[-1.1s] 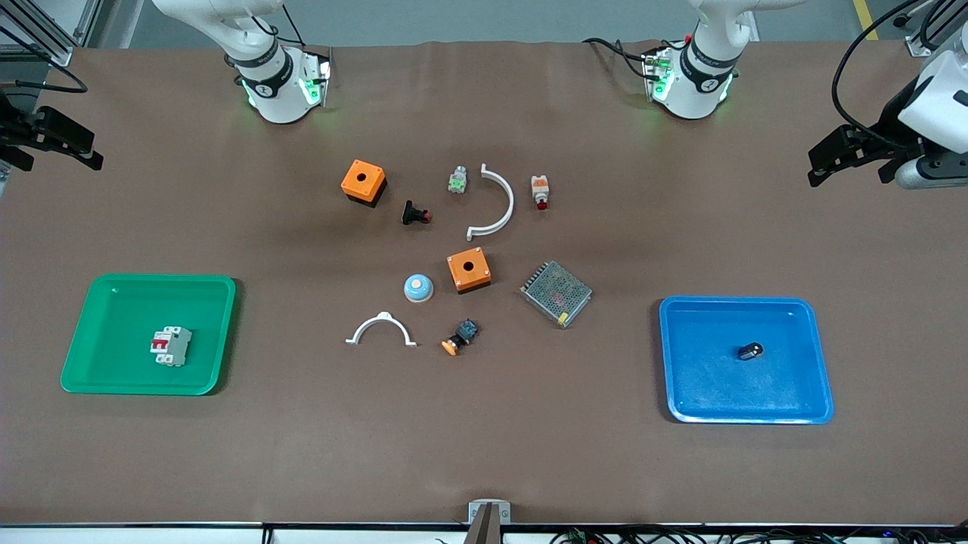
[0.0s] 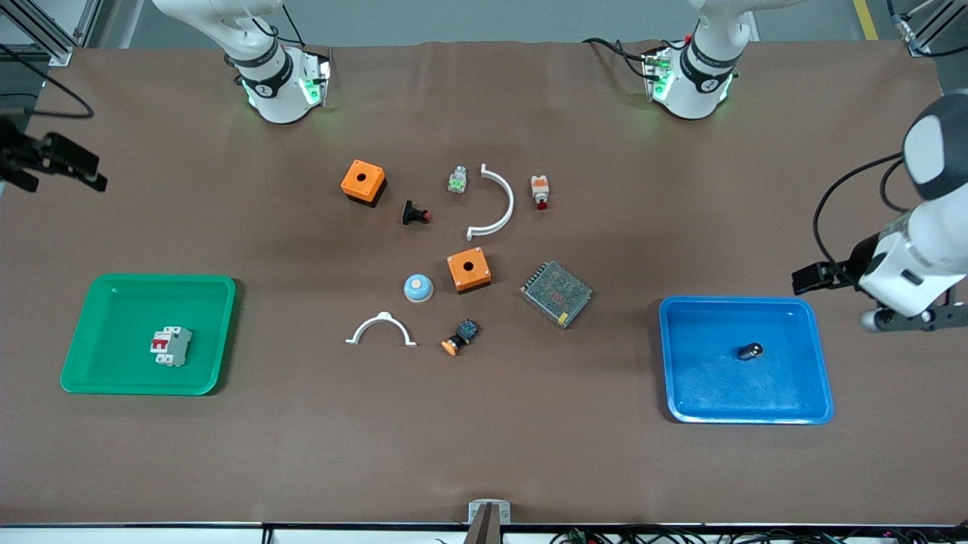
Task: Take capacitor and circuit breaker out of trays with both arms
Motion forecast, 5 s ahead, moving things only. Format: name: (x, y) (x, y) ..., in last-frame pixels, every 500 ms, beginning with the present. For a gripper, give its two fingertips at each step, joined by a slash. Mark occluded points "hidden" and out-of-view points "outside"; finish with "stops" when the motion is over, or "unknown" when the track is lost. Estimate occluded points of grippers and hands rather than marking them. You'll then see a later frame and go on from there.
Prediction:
white circuit breaker with red switch: (171, 346) (171, 346) (171, 346) (171, 346) (171, 346) (172, 345) (171, 336) (197, 314) (298, 281) (346, 262) (354, 258)
small black cylindrical capacitor: (749, 351) (749, 351) (749, 351) (749, 351) (749, 351) (749, 351) (749, 351) (751, 349) (759, 343) (722, 306) (634, 276)
robot's left gripper: (798, 289)/(853, 285) (760, 316)/(810, 313) (747, 326)/(794, 324) (737, 343)/(777, 341) (748, 354)/(786, 352) (741, 353)/(775, 351) (740, 355)/(763, 354) (743, 357)/(758, 357) (754, 349)/(770, 348) (715, 311)/(731, 310) (634, 280)/(649, 276)
robot's right gripper: (39, 186)/(102, 185) (41, 253)/(96, 256) (93, 320)/(137, 324) (144, 340)/(184, 343) (150, 343)/(189, 345) (160, 349)/(178, 349) (155, 342)/(172, 342) (179, 319)/(198, 315) (288, 285)/(305, 283) (338, 262)/(355, 261) (346, 257)/(363, 258)

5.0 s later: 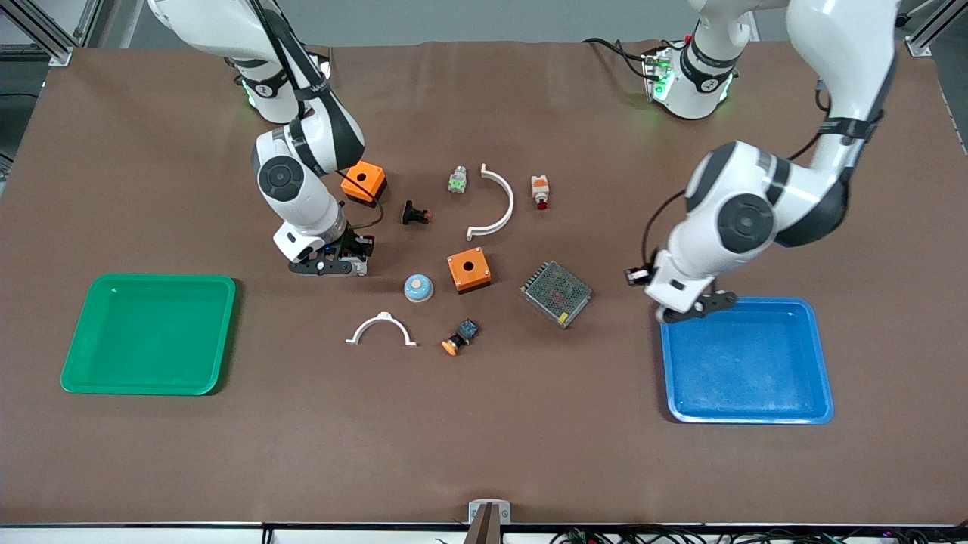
small black cylindrical capacitor: (638, 277) (569, 264) (521, 248) hidden hidden hidden (516, 239) stops
robot's left gripper: (640, 281)/(656, 277) (571, 267)/(585, 261) (525, 247)/(538, 240) (512, 238)/(523, 231) (512, 244)/(523, 237) (500, 266)/(531, 245) (582, 322)/(621, 297) (703, 310)/(755, 294) (800, 243)/(865, 233) (834, 191)/(897, 183) (828, 188)/(891, 180)
robot's right gripper: (347, 257)/(363, 257) (346, 259)/(362, 259) (326, 261)/(363, 261) (254, 260)/(300, 256) (173, 257)/(223, 254) (100, 236)/(157, 236) (95, 237)/(153, 237) (77, 237)/(137, 238) (69, 225)/(130, 225) (31, 194)/(94, 197) (44, 181)/(106, 183)

